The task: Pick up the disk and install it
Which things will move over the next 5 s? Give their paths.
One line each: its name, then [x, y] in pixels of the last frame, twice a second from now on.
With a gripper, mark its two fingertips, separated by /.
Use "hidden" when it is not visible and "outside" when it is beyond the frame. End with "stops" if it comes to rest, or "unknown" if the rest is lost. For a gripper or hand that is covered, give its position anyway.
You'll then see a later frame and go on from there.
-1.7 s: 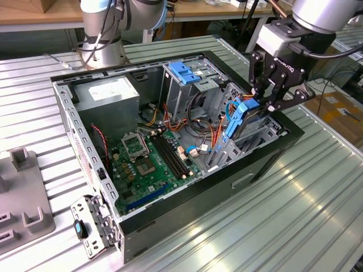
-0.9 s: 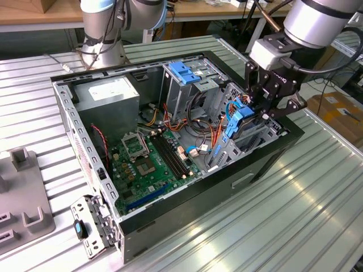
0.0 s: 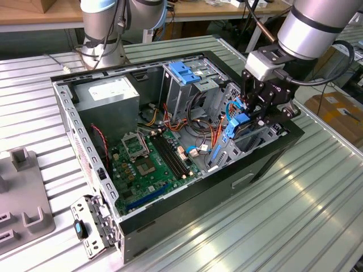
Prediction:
hard disk in blue caddy: [238, 135] [238, 136] [234, 142] stops

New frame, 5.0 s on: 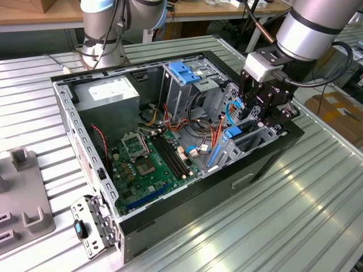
black two-finger gripper: [240, 118]/[252, 130] [240, 115]/[251, 128] [240, 113]/[251, 125] [239, 110]/[251, 122] [239, 108]/[250, 119] [238, 105]/[250, 117] [240, 104]/[251, 116] [239, 106]/[250, 117] [238, 107]/[250, 118] [240, 109]/[248, 117] [242, 112]/[246, 115]

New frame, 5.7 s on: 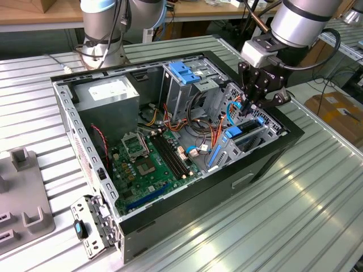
black two-finger gripper: [242, 112]/[246, 115] [244, 114]/[247, 117] [242, 116]/[246, 119] [242, 118]/[246, 121] [244, 120]/[247, 122] [244, 120]/[247, 123] [243, 121]/[247, 124] [243, 122]/[246, 125] stops

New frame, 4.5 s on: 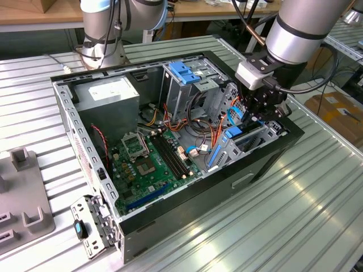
black two-finger gripper: [242, 123]/[246, 126] [242, 124]/[245, 127] [241, 124]/[245, 128] [239, 123]/[246, 129] [242, 120]/[249, 126] [244, 118]/[251, 123] [247, 115]/[254, 121] stops

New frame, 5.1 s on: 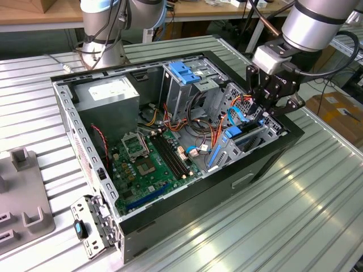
black two-finger gripper: [250, 115]/[256, 121] [250, 115]/[256, 121] [250, 115]/[256, 121] [250, 114]/[257, 120] [250, 113]/[257, 119] [251, 112]/[259, 118] [250, 111]/[258, 117] [250, 110]/[257, 116] stops

